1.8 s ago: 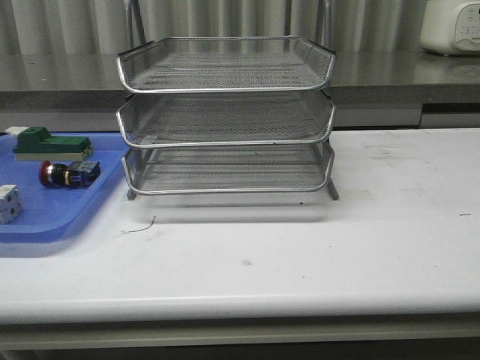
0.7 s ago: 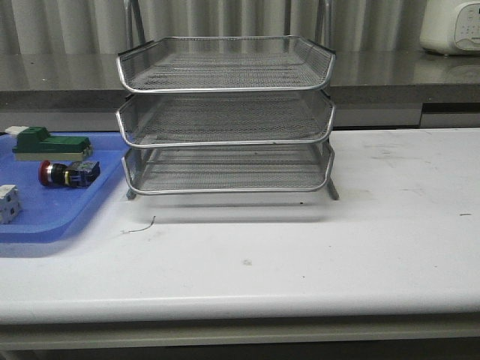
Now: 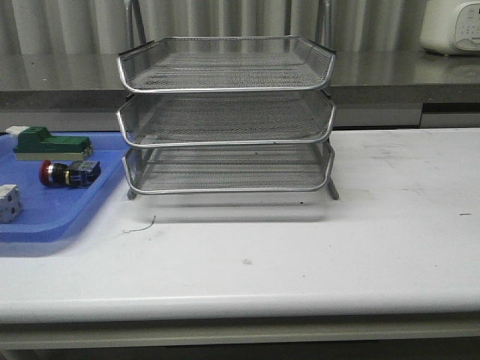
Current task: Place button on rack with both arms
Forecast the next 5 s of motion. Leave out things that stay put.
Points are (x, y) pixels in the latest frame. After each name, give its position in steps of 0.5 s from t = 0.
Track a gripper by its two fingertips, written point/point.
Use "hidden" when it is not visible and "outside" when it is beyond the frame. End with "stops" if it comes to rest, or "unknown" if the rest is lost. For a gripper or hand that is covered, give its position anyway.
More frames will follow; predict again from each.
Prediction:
silver wire mesh tray: (226, 118) (226, 118) (226, 118) (226, 118) (225, 117) (225, 116) (223, 121) (221, 131) (220, 139) (220, 144) (220, 146)
robot's right gripper: outside outside outside (350, 103)/(382, 130) (319, 109)/(337, 130) (319, 112)/(324, 118) (319, 119)/(323, 123) (329, 139)/(332, 144) (337, 157)/(341, 162) (342, 162)/(347, 168) (360, 114)/(383, 143)

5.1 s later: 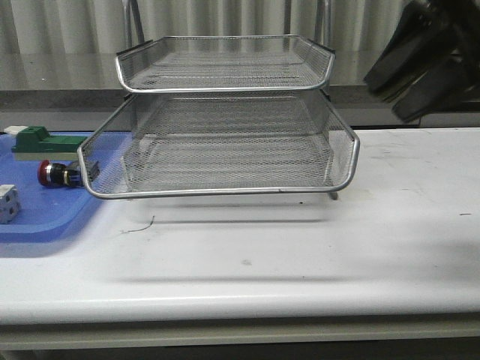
red-capped push button switch: (69, 173) (69, 173) (69, 173) (69, 173) (69, 173) (69, 173) (69, 173) (69, 173) (69, 173) (69, 173) (61, 161)
robot's left gripper: outside outside outside outside outside outside outside (33, 144)/(54, 165) (58, 156)/(77, 176) (70, 170)/(88, 191) (76, 177)/(85, 187)
robot's right gripper: (379, 79)/(403, 107) outside outside outside stops

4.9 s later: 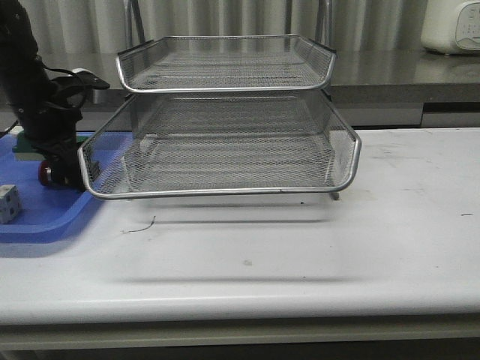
red-capped push button switch: (69, 173) (36, 124) (11, 66) (42, 6) (151, 41) (210, 131) (212, 143) (214, 150) stops
robot's left gripper: (73, 173)/(87, 189) (71, 174)/(79, 183) (15, 72)/(26, 75) outside (177, 40)/(191, 42) (224, 134)/(239, 140) (228, 136)/(253, 146) (227, 93)/(243, 96) (102, 78)/(102, 78) outside outside

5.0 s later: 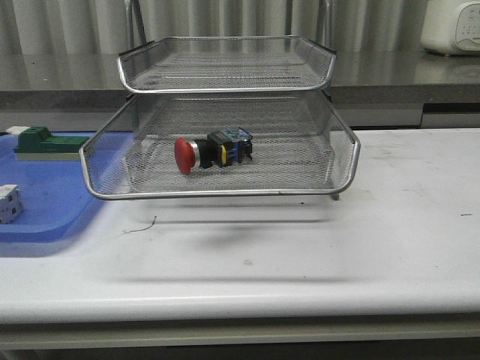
red-capped push button switch: (214, 150) (214, 150) (214, 150) (214, 150) (214, 150) (214, 150) (214, 148) (217, 137) (220, 120) stops
silver wire mesh tray: (220, 146) (220, 146) (220, 146) (220, 146) (220, 146) (220, 146) (221, 144) (225, 135) (226, 121) stops
robot's right gripper: outside outside outside outside (415, 62)/(415, 62) (198, 233)/(198, 233) (204, 258)/(204, 258) (221, 209)/(221, 209) (217, 180)/(217, 180) (224, 191)/(224, 191) (356, 94)/(356, 94)

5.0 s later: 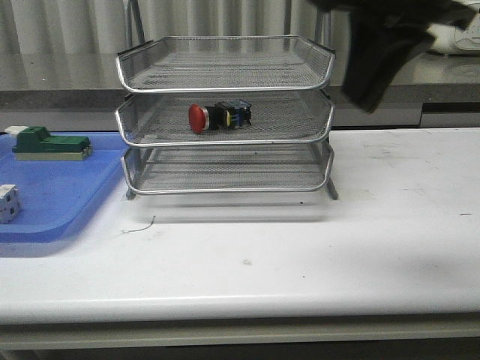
robot's right gripper: (356, 94)/(356, 94) outside outside outside outside outside outside outside outside outside outside

